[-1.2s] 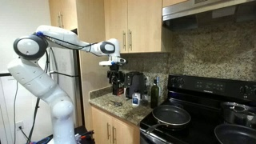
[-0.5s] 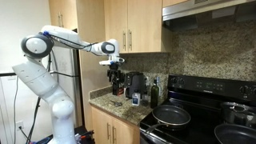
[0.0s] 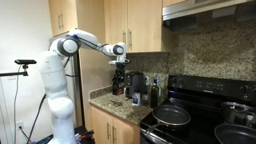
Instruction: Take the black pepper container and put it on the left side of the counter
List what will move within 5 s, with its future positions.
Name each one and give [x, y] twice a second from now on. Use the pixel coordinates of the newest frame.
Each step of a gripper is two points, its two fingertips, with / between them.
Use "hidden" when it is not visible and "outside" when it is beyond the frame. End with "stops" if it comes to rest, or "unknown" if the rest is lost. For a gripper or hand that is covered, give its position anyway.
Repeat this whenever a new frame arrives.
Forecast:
black pepper container: [145, 100] [145, 100] [145, 100] [145, 100] [145, 100] [145, 100] [145, 100] [145, 100] [145, 100] [144, 95] [140, 90]
gripper: [122, 81]/[117, 79] [124, 82]/[121, 81] [133, 85]/[132, 82] [134, 87]/[135, 84] [139, 88]/[142, 84] [142, 89]/[145, 85] [143, 91]/[146, 87] [143, 95]/[146, 91] [143, 95]/[145, 93] [144, 94]/[146, 92] [139, 86]/[140, 84]

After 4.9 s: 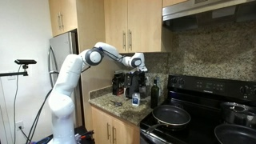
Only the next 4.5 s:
black pepper container: [142, 90] [135, 87] [125, 87] [116, 89] [107, 90] [103, 90] [102, 92] [103, 95] stops
gripper: [142, 87]/[143, 85] [132, 83]/[134, 82] [130, 85]/[131, 83] [114, 83]/[114, 82] [109, 85]/[108, 84] [103, 85]/[101, 83] [103, 88]/[101, 87] stops

